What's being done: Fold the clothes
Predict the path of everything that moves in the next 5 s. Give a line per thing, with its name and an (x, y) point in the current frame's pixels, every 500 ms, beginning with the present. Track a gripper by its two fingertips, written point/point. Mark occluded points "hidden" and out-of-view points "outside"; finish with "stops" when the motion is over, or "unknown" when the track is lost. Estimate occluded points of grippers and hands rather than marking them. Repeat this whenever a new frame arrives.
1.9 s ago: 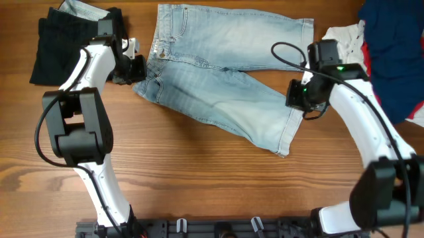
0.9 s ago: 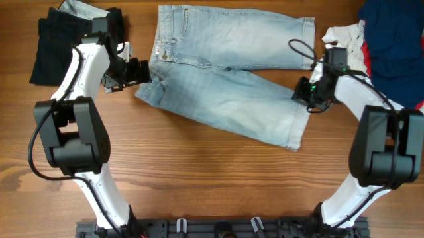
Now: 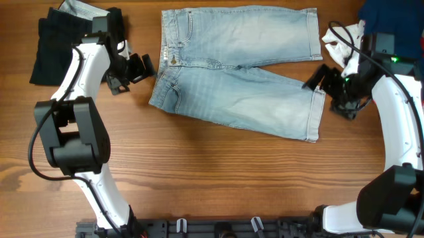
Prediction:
light blue denim shorts: (237, 70) (237, 70) (237, 70) (237, 70) (237, 70) (237, 70) (237, 70) (237, 71) (237, 71) (235, 72) (229, 78)
robot's left gripper: (127, 90)/(153, 75) (147, 114)/(150, 87) (148, 114)/(151, 93) (153, 108)/(157, 99) (145, 100)/(150, 95) (142, 105)/(156, 89) (157, 109)/(165, 99) (156, 105)/(163, 98) (159, 100)/(159, 100) (158, 101)/(158, 101) (144, 106)/(144, 105)
robot's right gripper: (305, 90)/(329, 112) (318, 110)/(328, 140) (298, 119)/(312, 147) (297, 121)/(309, 148) (296, 118)/(309, 146) (295, 116)/(310, 143) (295, 116)/(310, 143) (295, 117)/(310, 144) (295, 122)/(310, 149) (300, 136)/(300, 137) (315, 118)/(315, 118)

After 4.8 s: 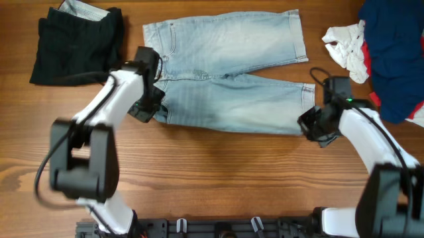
light blue denim shorts: (229, 74) (230, 83) (227, 81) (218, 75) (212, 73) (210, 72) (208, 71) (207, 70) stops
robot's left gripper: (147, 112)/(147, 111) (146, 116)/(147, 116) (140, 118)/(141, 118) (130, 92)/(130, 91) (128, 76)/(128, 76) (120, 76)/(123, 52) (109, 79)/(119, 49) (142, 72)/(144, 70) (146, 74)/(147, 73) stops
robot's right gripper: (306, 130)/(306, 131) (324, 122)/(324, 123) (325, 82)/(326, 82) (298, 42)/(298, 42) (287, 35)/(287, 35) (268, 38)/(280, 45) (259, 39)/(282, 48) (254, 39)/(261, 39) (217, 52)/(217, 52) (212, 37)/(212, 37) (234, 34)/(235, 34)

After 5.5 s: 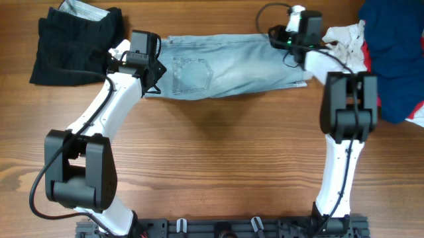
robot's left gripper: (145, 74)/(148, 71) (136, 83)/(158, 63) (129, 67)/(153, 48) (123, 61)/(147, 44) (135, 69)/(159, 57) (139, 74)/(159, 65) (156, 71)/(157, 70) (151, 74)/(152, 74) (131, 72)/(133, 72) (188, 52)/(190, 52) (206, 50)/(207, 50)
robot's right gripper: (270, 30)/(282, 33) (293, 30)/(321, 35) (290, 56)/(311, 59) (295, 63)/(295, 63) (294, 63)/(295, 63) (294, 63)/(295, 63) (294, 63)/(295, 63) (292, 67)/(292, 67) (262, 71)/(262, 71) (259, 71)/(259, 71) (263, 67)/(263, 68)

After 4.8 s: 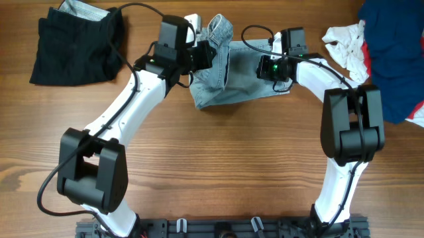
light blue denim shorts: (235, 66) (224, 63) (213, 61) (203, 61) (205, 64) (224, 67) (231, 72) (233, 73) stops
robot's left gripper: (211, 52)/(212, 51) (209, 39)/(211, 38) (173, 31)/(175, 31) (135, 38)/(137, 38) (141, 36)/(143, 36) (212, 38)/(214, 38) (227, 57)/(247, 54) (197, 48)/(228, 42) (154, 52)/(187, 41) (148, 52)/(180, 41) (152, 53)/(183, 43)
robot's right gripper: (258, 71)/(258, 71) (274, 62)/(274, 62) (271, 73)/(271, 73) (261, 71)/(261, 71) (260, 72)/(260, 73) (258, 71)/(258, 71) (258, 71)/(258, 71) (293, 48)/(302, 53) (258, 58)/(268, 60) (261, 49)/(262, 49) (254, 61)/(275, 64)

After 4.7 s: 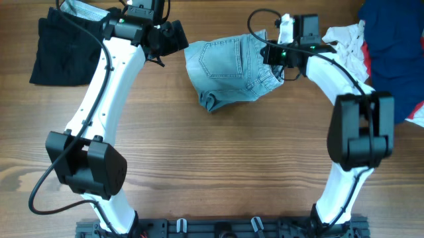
light blue denim shorts: (233, 70) (234, 70) (230, 69) (205, 61) (181, 53) (171, 49) (165, 45) (164, 45) (162, 44) (160, 42) (156, 38)
robot's left gripper: (148, 52)/(180, 41) (180, 55)/(194, 54) (208, 90)/(208, 90) (205, 95)/(205, 95) (126, 57)/(153, 51) (138, 33)/(167, 38) (179, 47)/(204, 62) (176, 61)/(200, 77) (170, 54)/(191, 67) (169, 64)/(190, 82) (155, 53)/(177, 61)
robot's right gripper: (262, 53)/(262, 53) (260, 58)/(279, 60) (284, 49)/(284, 49) (299, 50)/(299, 50) stops

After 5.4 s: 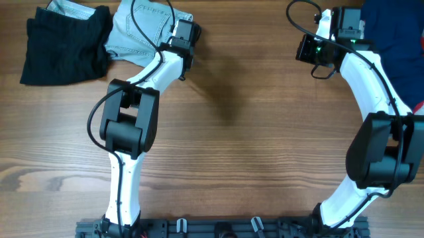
light blue denim shorts: (149, 32) (160, 34) (177, 42) (178, 48) (180, 48) (182, 45) (181, 35) (167, 31) (138, 17) (62, 19) (7, 21)
robot's left gripper: (167, 55)/(168, 55) (164, 36)/(167, 36) (166, 29)/(169, 29) (182, 61)/(188, 65) (182, 79)/(201, 91) (188, 64)/(207, 75) (193, 61)/(194, 62) (177, 53)/(179, 55) (153, 7)/(157, 8) outside outside

